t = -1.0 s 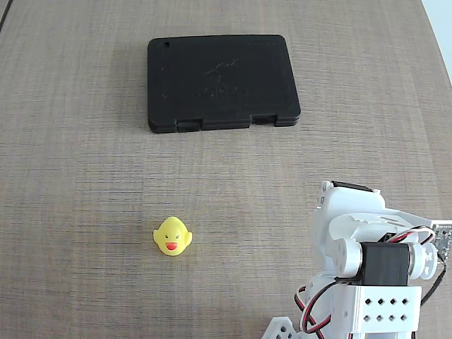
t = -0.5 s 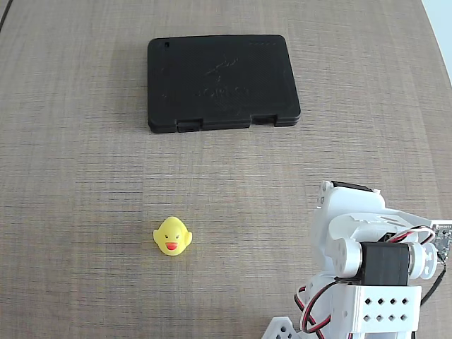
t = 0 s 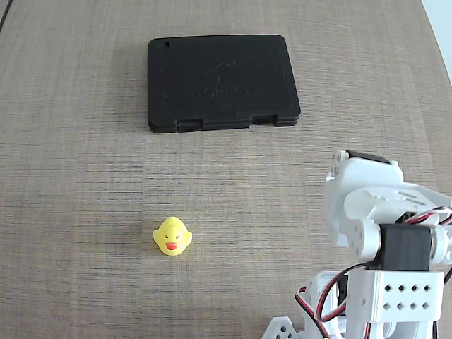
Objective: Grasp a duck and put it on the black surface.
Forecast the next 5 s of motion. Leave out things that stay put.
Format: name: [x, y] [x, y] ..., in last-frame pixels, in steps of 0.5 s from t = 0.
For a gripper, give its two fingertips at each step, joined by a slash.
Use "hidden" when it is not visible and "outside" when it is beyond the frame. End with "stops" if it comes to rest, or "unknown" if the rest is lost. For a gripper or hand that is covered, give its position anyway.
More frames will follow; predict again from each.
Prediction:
yellow rubber duck: [172, 237] [172, 237] [172, 237] [172, 237] [172, 237] [176, 242] [186, 254] [191, 257] [211, 177] [211, 125] [211, 73]
gripper: [338, 172]/[338, 172] [232, 125]/[232, 125] [189, 173]/[169, 138] [198, 215]/[169, 178] [182, 244]/[148, 213] [189, 254]/[158, 226] [189, 254]/[181, 247] [192, 255]/[184, 249] [219, 179]/[213, 169] [236, 91]/[234, 81] [223, 79]/[221, 70]

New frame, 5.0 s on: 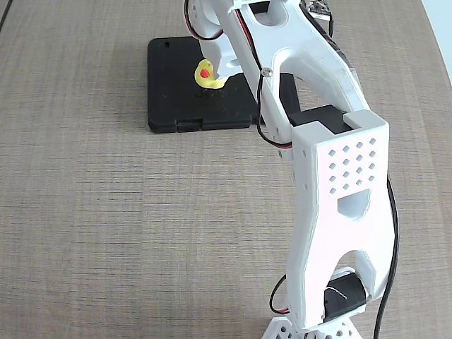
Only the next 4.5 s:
yellow rubber duck: [211, 73] [221, 61] [220, 57] stops
gripper: [223, 79]/[221, 70] [234, 69]/[231, 51] [252, 44]/[248, 8] [302, 50]/[302, 38] [356, 132]/[356, 132] [342, 165]/[342, 165] [329, 188]/[329, 188] [316, 207]/[317, 207] [327, 210]/[327, 209] [330, 210]/[330, 210]

